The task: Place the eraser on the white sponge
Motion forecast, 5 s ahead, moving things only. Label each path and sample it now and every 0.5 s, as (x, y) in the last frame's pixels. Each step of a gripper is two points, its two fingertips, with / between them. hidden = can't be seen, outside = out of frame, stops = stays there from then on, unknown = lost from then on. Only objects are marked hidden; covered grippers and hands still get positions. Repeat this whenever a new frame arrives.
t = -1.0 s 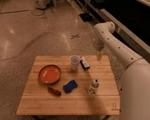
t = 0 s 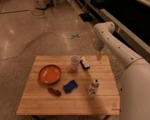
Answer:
black and white eraser: (85, 64) (85, 64) (85, 64) (85, 64) (85, 64) (85, 64) (85, 64) (85, 64) (85, 64) (85, 64) (88, 64)
robot gripper: (99, 60)/(94, 47) (99, 60)/(94, 47) (99, 60)/(94, 47) (95, 61)/(89, 48) (91, 61)/(80, 51) (90, 61)/(78, 53) (89, 61)/(78, 55) (89, 62)/(79, 56) (89, 63)/(79, 58) (88, 62)/(82, 60) (91, 63)/(86, 60)

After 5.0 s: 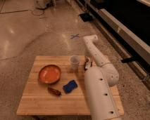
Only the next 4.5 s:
black and white eraser: (88, 64) (87, 66) (85, 67) (83, 69) (81, 73) (79, 76) (74, 83) (70, 85) (69, 86) (69, 86)
robot gripper: (91, 63)/(86, 60) (90, 64)/(85, 61) (90, 65)/(84, 62) (88, 67)/(83, 63) (87, 70)/(81, 67) (85, 74)/(79, 70) (79, 80)/(73, 77) (75, 82)/(69, 79) (74, 83)/(68, 80) (75, 85)/(67, 79)

